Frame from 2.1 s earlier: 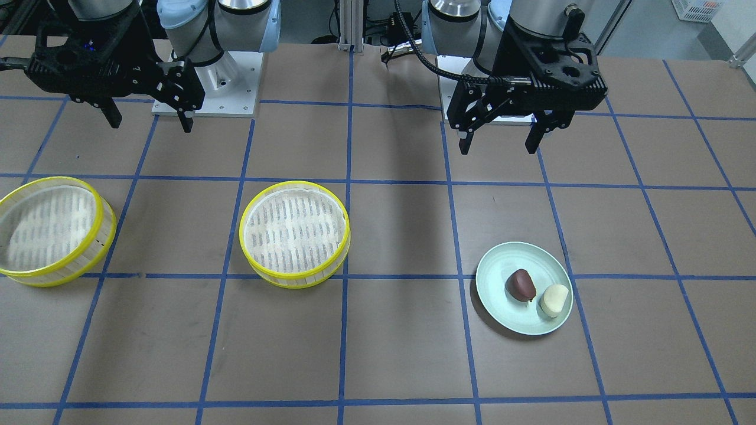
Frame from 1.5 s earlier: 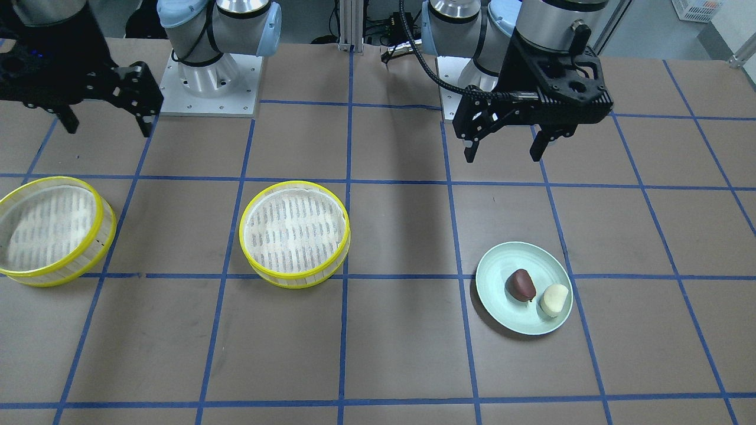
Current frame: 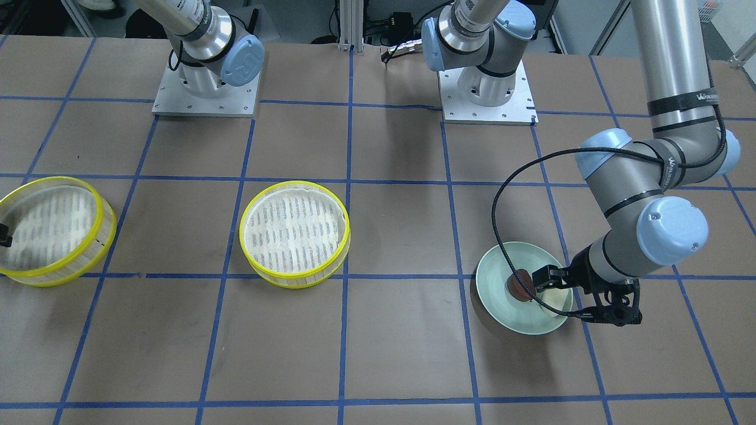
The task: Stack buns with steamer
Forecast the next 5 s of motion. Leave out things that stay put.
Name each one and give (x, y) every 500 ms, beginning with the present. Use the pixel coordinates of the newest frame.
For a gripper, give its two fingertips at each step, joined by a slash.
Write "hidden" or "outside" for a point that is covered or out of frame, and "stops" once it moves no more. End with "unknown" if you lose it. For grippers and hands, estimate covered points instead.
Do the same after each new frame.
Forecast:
yellow-rimmed steamer tray: (52, 231) (49, 228) (45, 225) (51, 209) (64, 181) (77, 154) (82, 149) (85, 148) (88, 147) (103, 152) (169, 182)
white bun: (554, 300) (554, 300) (554, 300) (542, 293) (519, 280) (493, 267) (396, 242) hidden hidden hidden hidden
robot's left gripper: (582, 288)/(539, 287) (582, 295)/(540, 294) (574, 296)/(538, 296) (555, 294)/(546, 294) (556, 291)/(552, 291) (493, 260)/(489, 260) (389, 230)/(386, 231) (322, 222)/(319, 223) (311, 216)/(300, 219) (325, 213)/(284, 219) (397, 234)/(350, 235)
robot's right gripper: (8, 243)/outside (10, 236)/outside outside outside outside (3, 157)/outside (12, 151)/(6, 151) (14, 150)/(8, 150) (21, 147)/(16, 147) (30, 151)/(24, 152) (99, 182)/(94, 182)

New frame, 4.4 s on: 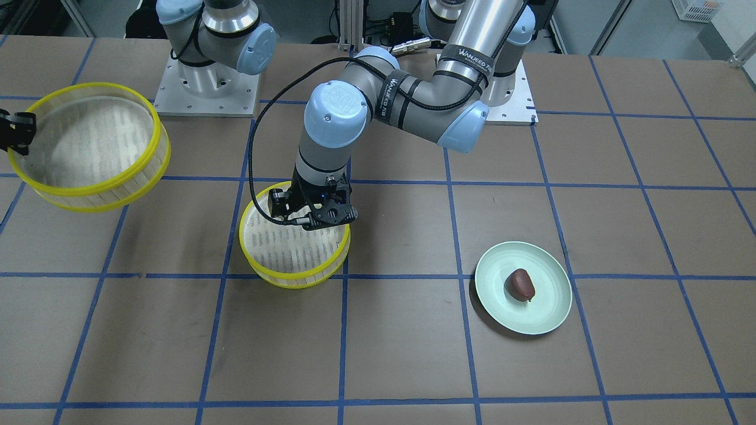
yellow-rimmed steamer tray: (90, 146) (156, 176) (223, 206) (253, 215) (273, 217) (293, 220) stops
brown bun: (521, 284) (521, 284) (521, 284) (521, 284) (521, 284) (521, 285) (522, 287) (487, 265) (449, 242) (408, 221) (350, 209)
robot's left gripper: (322, 213)/(286, 220) (375, 229)/(329, 231) (498, 253)/(451, 253) (547, 269)/(504, 269) (545, 286)/(504, 287) (538, 288)/(499, 288) (524, 288)/(514, 288) (526, 285)/(521, 284) (493, 258)/(488, 257) (401, 214)/(396, 214) (333, 197)/(328, 198)
robot's right gripper: (26, 150)/(21, 150) (80, 175)/(74, 175) (175, 209)/(170, 209) (226, 213)/(221, 214) (234, 221)/(230, 222) (235, 222)/(231, 223) (236, 223)/(232, 224) (240, 222)/(235, 223) (242, 222)/(234, 223) (244, 213)/(197, 216) (204, 169)/(140, 169)

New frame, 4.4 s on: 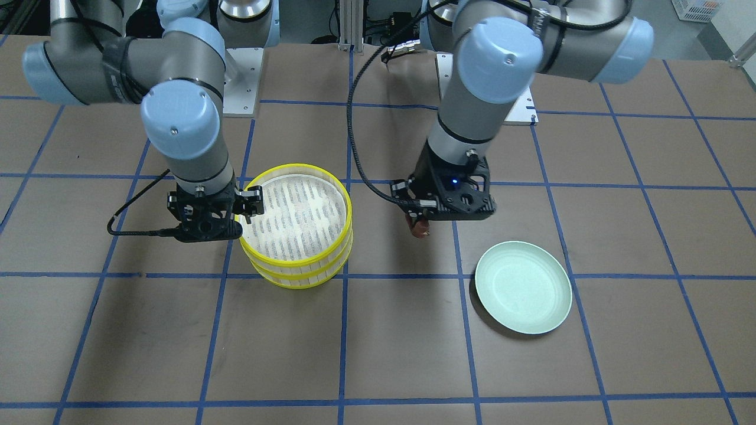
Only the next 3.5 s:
brown bun: (419, 223) (361, 211) (307, 200) (305, 208) (302, 216) (300, 224) stops
robot's left gripper: (418, 222)/(413, 222) (343, 198)/(339, 199) (310, 201)/(304, 201) (321, 201)/(285, 204) (365, 206)/(314, 205) (466, 186)/(411, 182) (537, 144)/(476, 141) (543, 133)/(483, 131)
robot's right gripper: (245, 218)/(209, 221) (212, 178)/(150, 179) (189, 145)/(121, 143) (197, 136)/(132, 131) (202, 131)/(139, 126) stops

